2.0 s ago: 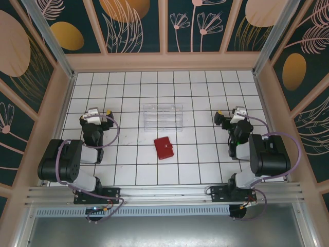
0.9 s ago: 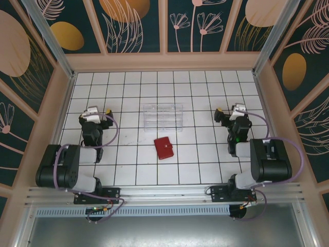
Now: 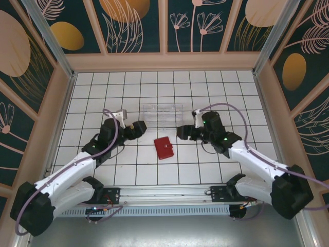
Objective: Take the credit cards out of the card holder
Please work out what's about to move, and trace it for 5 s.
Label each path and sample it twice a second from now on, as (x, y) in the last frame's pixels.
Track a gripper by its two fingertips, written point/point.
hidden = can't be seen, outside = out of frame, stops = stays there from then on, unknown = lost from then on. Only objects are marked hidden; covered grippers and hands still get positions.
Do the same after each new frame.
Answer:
red card holder: (164, 148) (164, 148) (163, 145) (162, 138) (161, 131) (164, 125) (167, 121) (169, 126) (169, 125) (168, 123) (168, 121)
robot's left gripper: (131, 127)/(143, 124) (149, 150)/(157, 147) (154, 151)/(161, 148) (158, 148)/(162, 146) (158, 139)/(160, 138) (159, 128)/(159, 128) (161, 124)/(162, 125) (163, 127)/(163, 128) (164, 127)/(164, 128) (170, 127)/(169, 130) (169, 118)/(169, 120)
robot's right gripper: (178, 130)/(188, 129) (170, 149)/(177, 150) (168, 151)/(174, 153) (164, 153)/(168, 153) (165, 144)/(169, 144) (170, 124)/(174, 120) (178, 121)/(179, 112) (182, 120)/(185, 109) (175, 120)/(175, 118) (171, 125)/(170, 123) (177, 115)/(180, 108)

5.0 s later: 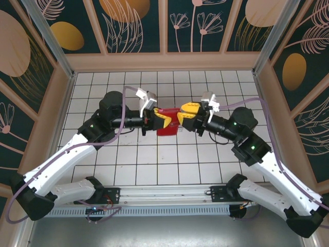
red card holder: (168, 121) (166, 115) (164, 108) (164, 108) (165, 109) (165, 113) (163, 113) (162, 114) (163, 116) (163, 121) (162, 130)
robot's left gripper: (169, 118)/(169, 119) (163, 103)/(164, 104) (163, 103)/(164, 104) (165, 102)/(166, 103) (164, 102)/(166, 103) (165, 109)/(166, 110) (161, 110)/(162, 111) (162, 108)/(163, 110) (164, 111)/(164, 112) (163, 116)/(163, 118) (163, 126)/(163, 128)
robot's right gripper: (178, 114)/(181, 108) (169, 118)/(177, 108) (166, 111)/(176, 101) (168, 109)/(179, 99) (171, 106)/(181, 98) (185, 99)/(196, 94) (178, 120)/(187, 105) (173, 114)/(181, 103) (177, 110)/(180, 107) (175, 118)/(178, 112) (174, 128)/(174, 124)

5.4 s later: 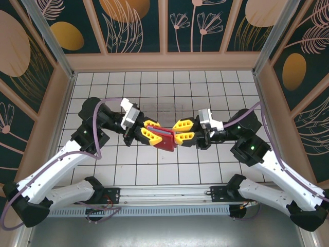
red card holder: (161, 138) (160, 140) (160, 142) (159, 143) (158, 141) (159, 132) (158, 123) (156, 118) (158, 115) (160, 117) (160, 119)
black credit card: hidden hidden hidden hidden hidden (155, 129) (155, 126) (156, 121) (157, 118) (157, 120) (156, 122)
robot's left gripper: (163, 133)/(162, 136) (162, 136)/(161, 138) (162, 137)/(161, 140) (161, 140)/(159, 143) (162, 138)/(161, 140) (162, 114)/(161, 133) (145, 101)/(154, 117) (148, 102)/(158, 117) (150, 108)/(159, 118) (154, 117)/(156, 124) (150, 113)/(154, 126)
robot's right gripper: (173, 136)/(172, 130) (175, 148)/(172, 137) (173, 145)/(171, 139) (172, 143)/(171, 140) (167, 141)/(166, 136) (165, 131)/(165, 129) (169, 119)/(169, 118) (169, 118)/(170, 117) (171, 114)/(172, 113) (179, 114)/(180, 113) (178, 118)/(178, 117)

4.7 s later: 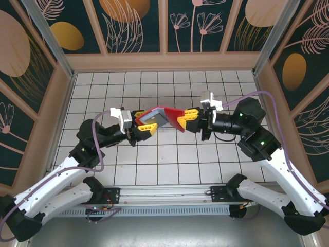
red card holder: (160, 119) (160, 119) (161, 120) (163, 120) (166, 112) (170, 111) (173, 114) (176, 116) stops
black credit card: (156, 121) (156, 122) (156, 125) (160, 127) (163, 118) (166, 116) (169, 118) (172, 121) stops
robot's left gripper: (154, 116)/(156, 124) (152, 114)/(156, 127) (155, 124)/(156, 126) (160, 131)/(160, 133) (163, 117)/(163, 118) (168, 120)/(168, 121) (171, 123)/(172, 124) stops
robot's right gripper: (178, 118)/(178, 117) (178, 118)/(179, 117) (181, 119)/(182, 115) (179, 109)/(186, 100) (181, 101)/(191, 96) (178, 106)/(183, 103) (176, 118)/(178, 116) stops

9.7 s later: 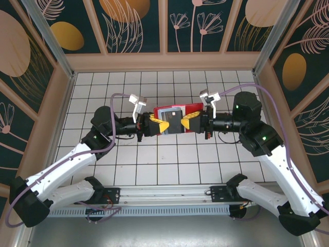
red card holder: (178, 119) (176, 118) (165, 114) (154, 111) (144, 109) (136, 109) (133, 109) (131, 110) stops
black credit card: (174, 122) (178, 120) (181, 116) (184, 112) (181, 109) (177, 108) (174, 106) (173, 107) (173, 108) (173, 111) (174, 113)
robot's left gripper: (168, 122)/(168, 123) (166, 121)/(166, 122) (160, 117)/(160, 118) (144, 115)/(145, 116) (135, 117)/(137, 118) (129, 117)/(130, 118) (125, 118)/(126, 118) (123, 118)/(124, 118) stops
robot's right gripper: (182, 121)/(182, 121) (185, 120)/(185, 120) (192, 114)/(192, 114) (190, 109)/(190, 109) (185, 109)/(185, 108) (177, 105)/(177, 105) (175, 105)/(175, 105) (173, 106)/(173, 106) (173, 108)/(173, 108) (172, 110)/(172, 109) (176, 112)/(176, 112)

